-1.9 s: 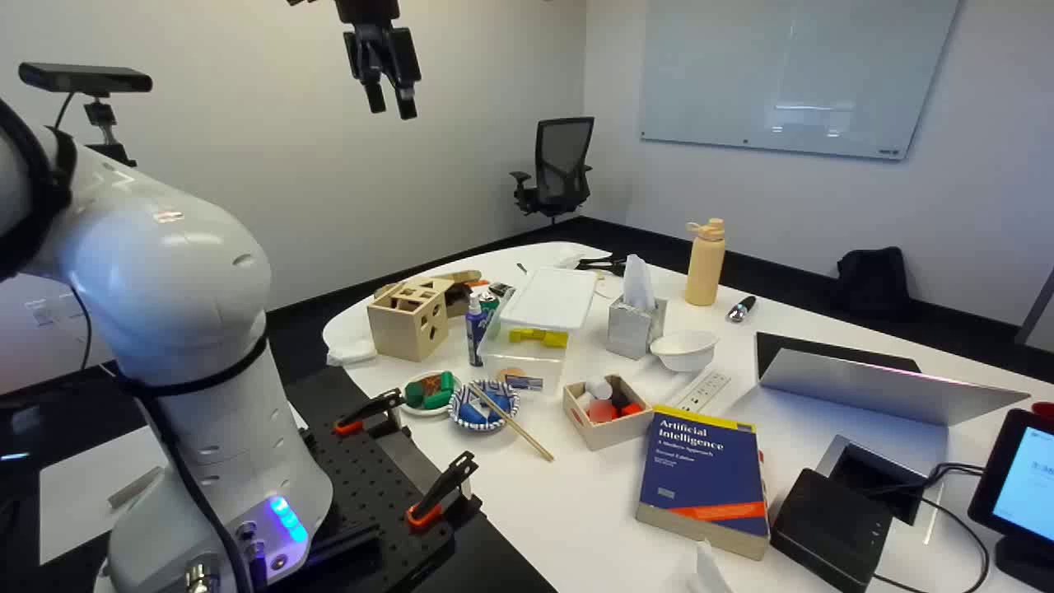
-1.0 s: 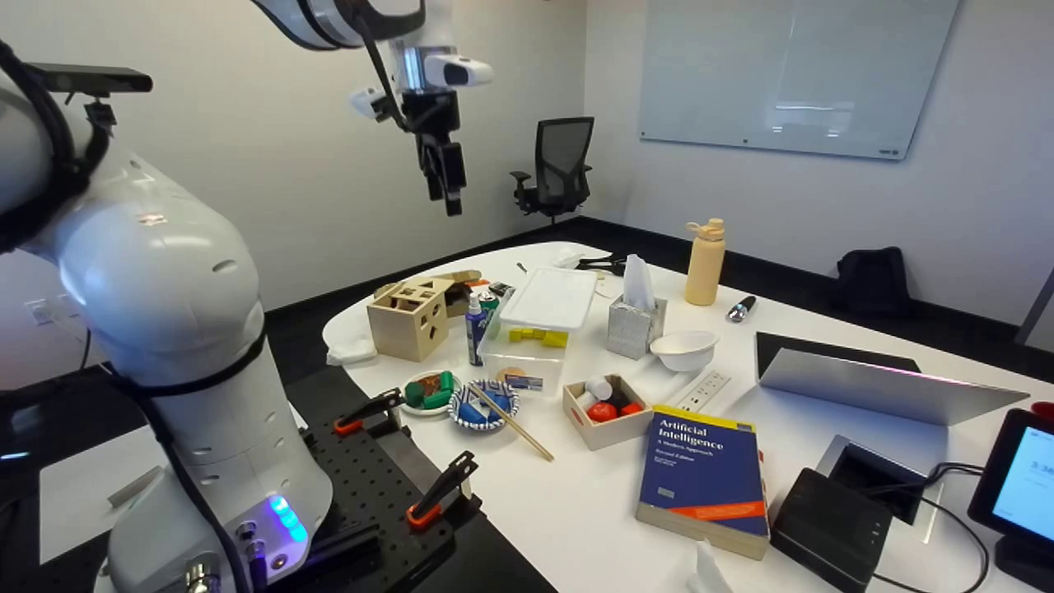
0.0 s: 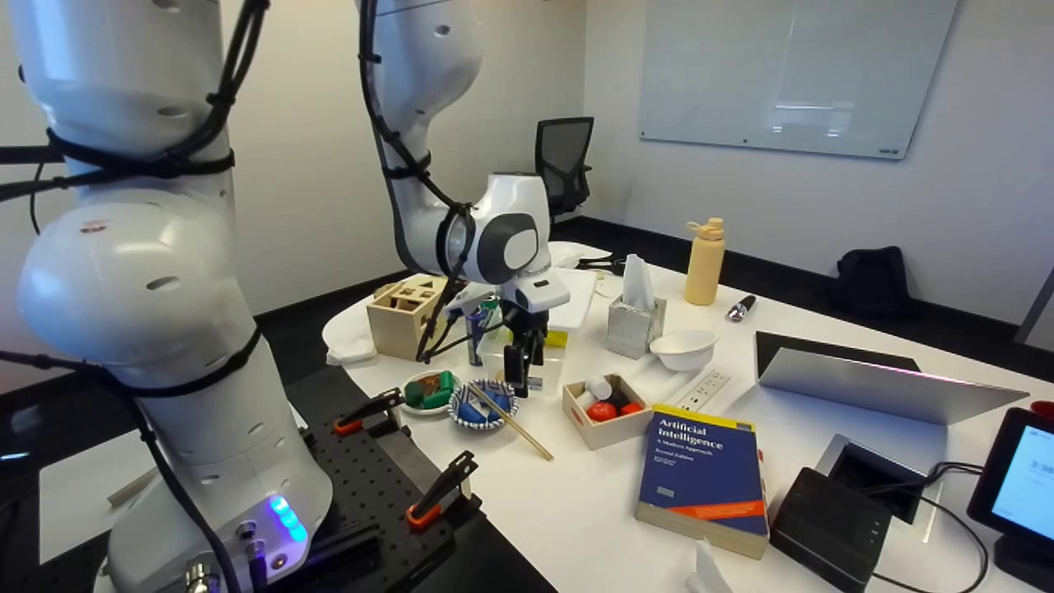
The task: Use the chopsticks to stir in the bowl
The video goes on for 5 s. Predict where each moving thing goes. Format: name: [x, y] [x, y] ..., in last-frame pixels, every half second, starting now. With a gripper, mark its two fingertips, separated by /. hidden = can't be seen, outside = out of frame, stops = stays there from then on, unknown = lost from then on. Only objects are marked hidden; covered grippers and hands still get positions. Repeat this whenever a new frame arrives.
wooden chopsticks: [511, 422] [511, 422] [511, 422] [511, 422] [511, 422] [512, 422] [515, 420] [511, 414] [509, 403] [511, 381] [511, 360]
gripper: [524, 395]/[537, 365] [521, 434]/[544, 405] [523, 442]/[550, 416] [522, 449]/[551, 424] [522, 460]/[552, 435] [531, 458]/[546, 445] [540, 453]/[543, 450] [536, 439]/[539, 435] [549, 419]/[551, 416] [554, 379]/[555, 375] [554, 336]/[555, 332]

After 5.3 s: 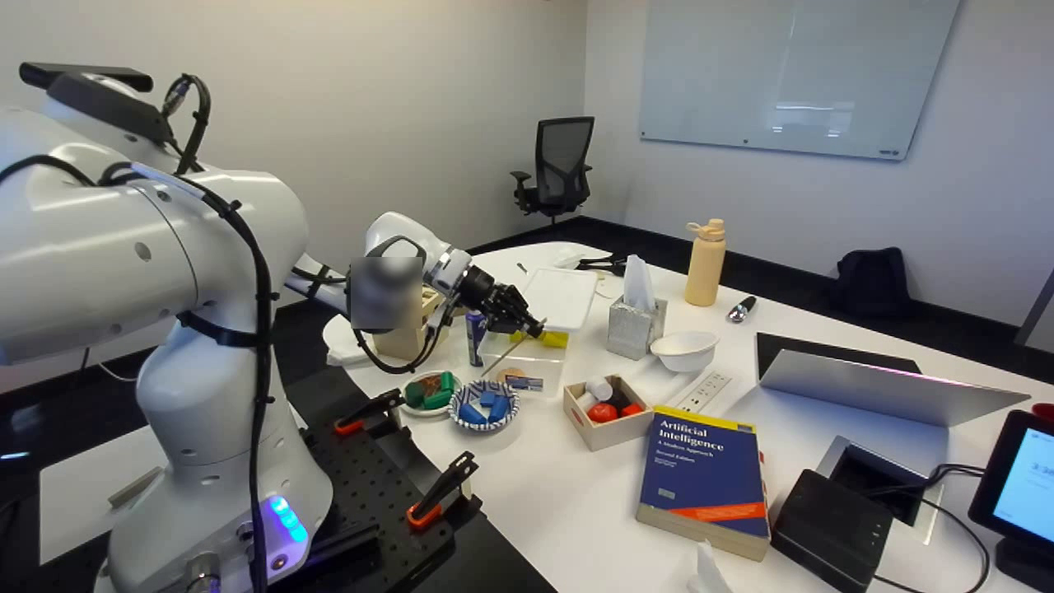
wooden chopsticks: [511, 349] [508, 362] [510, 374] [514, 381] [513, 381] [513, 381] [516, 378] [520, 375] [515, 378] [508, 382] [502, 383]
gripper: [539, 330]/[540, 327] [533, 338]/[534, 335] [538, 352]/[539, 349] [543, 357]/[544, 354] [543, 360]/[544, 357] [542, 361]/[544, 359] [542, 358]/[544, 355] [545, 347]/[547, 345] [545, 351]/[546, 349] [539, 356]/[540, 354] [530, 359]/[532, 357]

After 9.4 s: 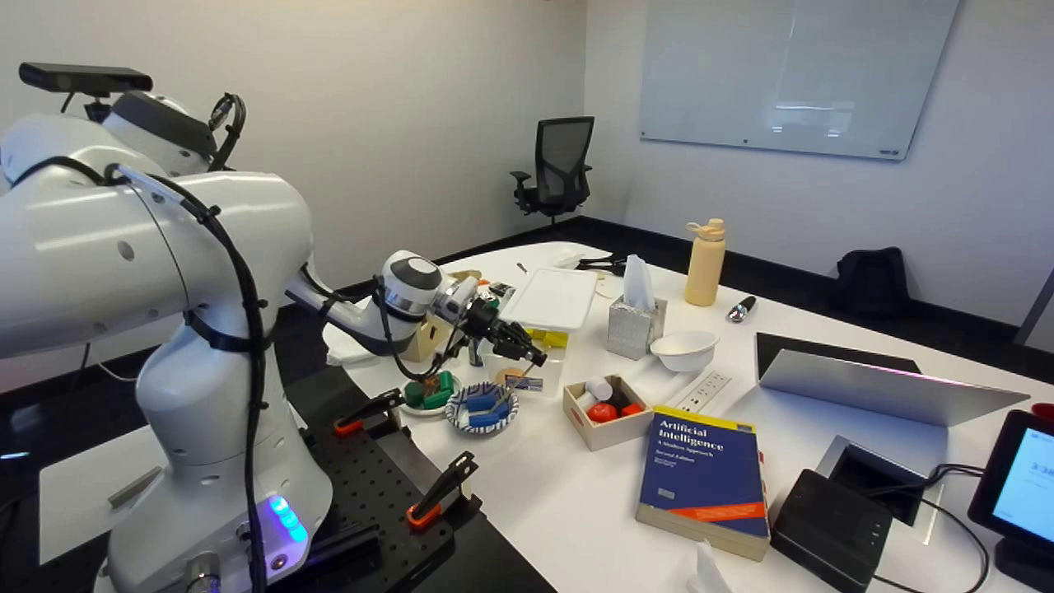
wooden chopsticks: [512, 385] [515, 384] [518, 383] [526, 391] [530, 409] [533, 427] [528, 418] [522, 409] [523, 415] [523, 421] [525, 427]
gripper: [542, 359]/[543, 357] [546, 358]/[547, 356] [549, 357]/[550, 354] [563, 366]/[565, 363] [574, 415]/[576, 411] [571, 446]/[574, 442] [565, 428]/[569, 424] [548, 429]/[552, 425] [548, 441]/[551, 438] [546, 456]/[550, 453] [546, 457]/[550, 453]

